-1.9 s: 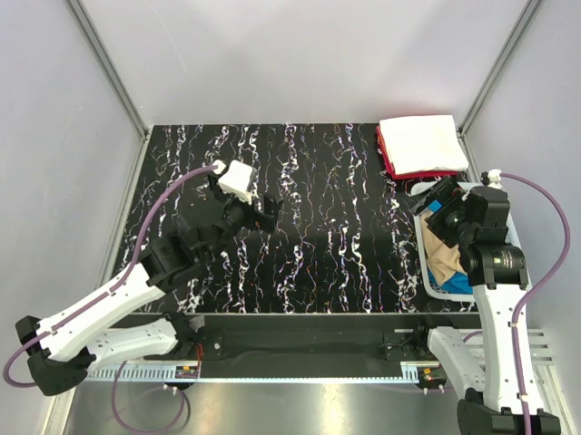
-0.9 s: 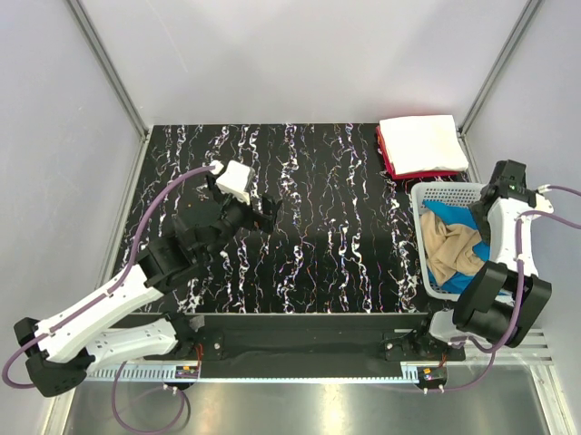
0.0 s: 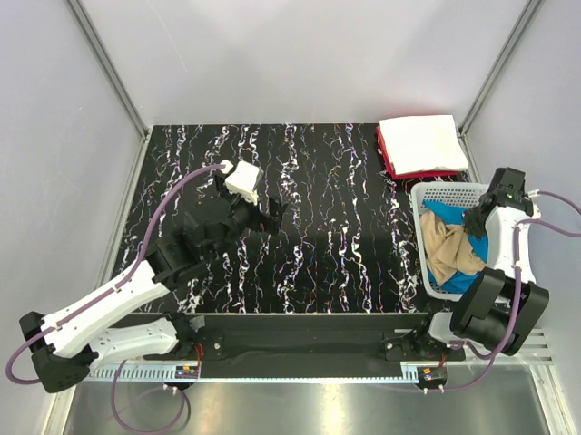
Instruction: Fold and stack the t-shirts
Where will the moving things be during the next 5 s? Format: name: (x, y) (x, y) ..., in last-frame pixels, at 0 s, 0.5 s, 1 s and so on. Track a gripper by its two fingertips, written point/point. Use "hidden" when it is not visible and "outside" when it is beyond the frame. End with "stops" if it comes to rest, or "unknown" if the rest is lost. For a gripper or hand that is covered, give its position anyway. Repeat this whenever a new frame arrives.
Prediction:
tan t-shirt: (452, 247) (472, 146) (390, 156) (304, 218) (296, 218) (294, 218) (294, 217) (288, 210) (282, 151) (280, 198) (280, 211)
robot's left gripper: (252, 187)/(286, 201) (245, 185)/(279, 198) (237, 182)/(273, 194) (211, 178)/(250, 183) (218, 176)/(253, 174) (221, 197)/(245, 188) (209, 209)/(230, 197) (226, 189)/(226, 189) (200, 84)/(200, 84) (198, 253)/(211, 239) (221, 182)/(238, 178)
robot's right gripper: (466, 227)/(466, 228) (543, 48)/(543, 48) (428, 38)/(428, 38) (262, 150)/(266, 152) (351, 211)/(367, 217) (348, 265)/(360, 273) (344, 270)/(351, 274) (348, 259)/(348, 259) (381, 98)/(381, 98) (367, 250)/(367, 250) (359, 264)/(359, 264)

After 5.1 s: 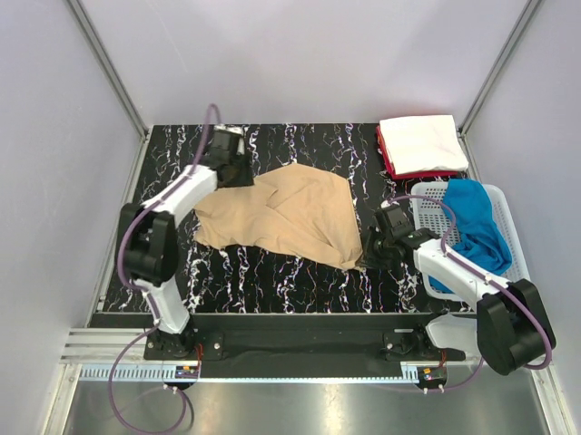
tan t-shirt: (280, 211) (280, 211) (279, 209) (289, 130) (272, 156) (271, 205) (271, 206) (271, 207) (272, 209) (272, 205) (273, 198)
robot's left gripper: (233, 183)/(251, 182) (263, 182)/(279, 189) (268, 184)/(268, 184) (200, 68)/(200, 68) (185, 165)/(185, 165) (211, 269)/(212, 269) (188, 266)/(200, 254) (191, 263)/(202, 251) (194, 244)/(206, 232) (199, 233)/(211, 223) (209, 190)/(220, 181)
robot's right gripper: (357, 263)/(357, 263) (353, 261)/(353, 261) (354, 260)/(354, 260) (358, 105)/(358, 105) (377, 158)/(377, 158) (369, 253)/(369, 253) (370, 261)/(370, 261) (367, 260)/(367, 260) (365, 247)/(373, 251) (345, 220)/(351, 223) (336, 186)/(343, 187)

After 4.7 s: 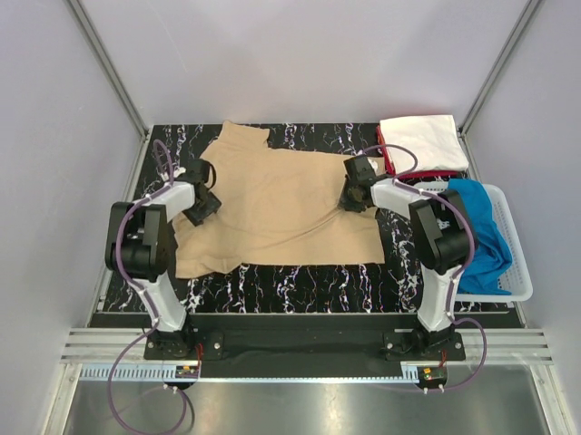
tan t-shirt: (271, 203) (273, 194) (275, 187) stops
robot's left gripper: (201, 223)/(213, 213) (201, 182)/(213, 173) (172, 239)/(176, 229) (182, 235)/(184, 225) (181, 232)/(183, 223) (182, 236)/(185, 226) (181, 232)/(183, 224) (182, 230)/(183, 224) (176, 224)/(176, 224) (176, 221)/(176, 221) (177, 218)/(177, 218)
robot's right gripper: (340, 207)/(347, 209) (338, 184)/(345, 186) (350, 192)/(357, 196) (353, 202)/(360, 206) (353, 202)/(360, 206) (354, 201)/(361, 206) (354, 201)/(361, 205) (355, 201)/(362, 206) (368, 228)/(377, 237) (371, 238)/(379, 248) (372, 236)/(377, 244)

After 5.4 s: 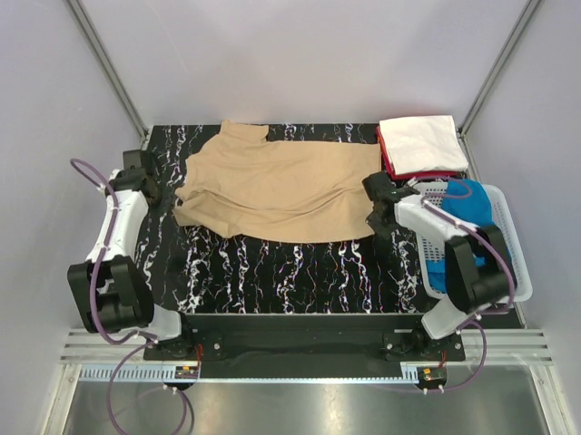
tan t-shirt: (275, 186) (247, 172) (276, 219) (262, 199) (245, 165) (241, 216) (257, 257) (267, 238) (272, 200) (263, 149) (246, 136)
robot's left gripper: (171, 206)/(171, 206) (128, 154)/(128, 154) (93, 132)/(93, 132) (118, 73)/(118, 73) (73, 80)/(73, 80) (22, 148)/(22, 148) (85, 88)/(85, 88) (171, 132)/(171, 132) (186, 105)/(186, 105) (123, 21)/(123, 21) (86, 55)/(86, 55)
robot's right gripper: (377, 230)/(377, 230) (411, 163)/(411, 163) (425, 150)/(425, 150) (383, 88)/(383, 88) (403, 113)/(403, 113) (457, 165)/(457, 165) (401, 126)/(401, 126) (358, 150)/(358, 150) (364, 136)/(364, 136) (406, 61)/(406, 61) (430, 117)/(430, 117)

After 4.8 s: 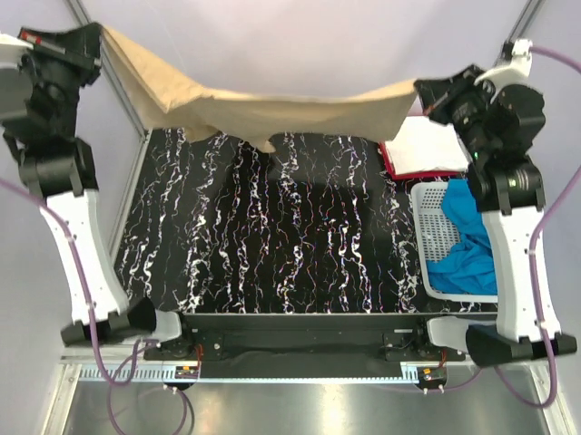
tan t-shirt: (243, 107) (250, 170) (261, 203) (276, 214) (274, 201) (275, 201) (277, 205) stops
robot's left gripper: (89, 21)/(89, 21) (54, 58)/(54, 58) (91, 30)/(91, 30) (185, 124)/(185, 124) (191, 127)/(191, 127) (175, 130)/(175, 130) (187, 192)/(187, 192) (181, 193)/(181, 193) (188, 213)/(188, 213) (192, 224)/(192, 224) (188, 216)/(194, 208)
robot's right gripper: (419, 81)/(419, 81) (474, 130)/(474, 130) (418, 93)/(418, 93) (364, 134)/(364, 134) (354, 128)/(354, 128) (362, 138)/(362, 138) (367, 140)/(367, 140) (368, 148)/(368, 148) (369, 154)/(369, 154) (370, 154)/(370, 154) (370, 143)/(374, 145)

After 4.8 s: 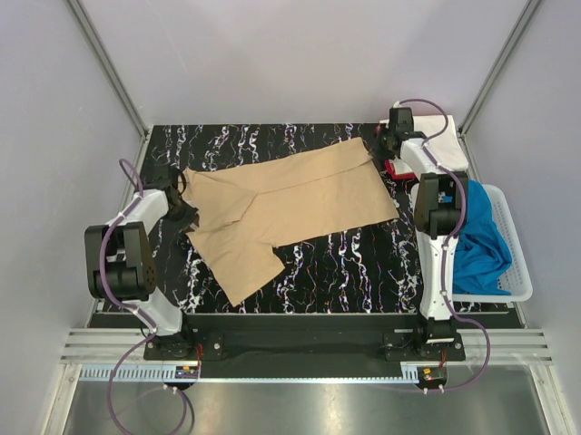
robot's left gripper: (194, 230)/(197, 226) (175, 164)/(187, 156) (181, 173)/(192, 166) (188, 169)/(188, 169) (178, 176)/(178, 176) (168, 178)/(172, 171) (187, 199)/(188, 198) (191, 203)/(192, 202) (190, 213)/(192, 211) (185, 211)/(186, 210) (182, 209)/(184, 206)
robot's right gripper: (370, 152)/(373, 153) (348, 161)/(352, 162) (351, 174)/(354, 175) (359, 178)/(362, 179) (366, 182)/(368, 184) (361, 183)/(365, 186) (264, 183)/(274, 188) (241, 200)/(253, 206) (238, 205)/(242, 207) (244, 203)/(244, 203) (257, 200)/(263, 202)

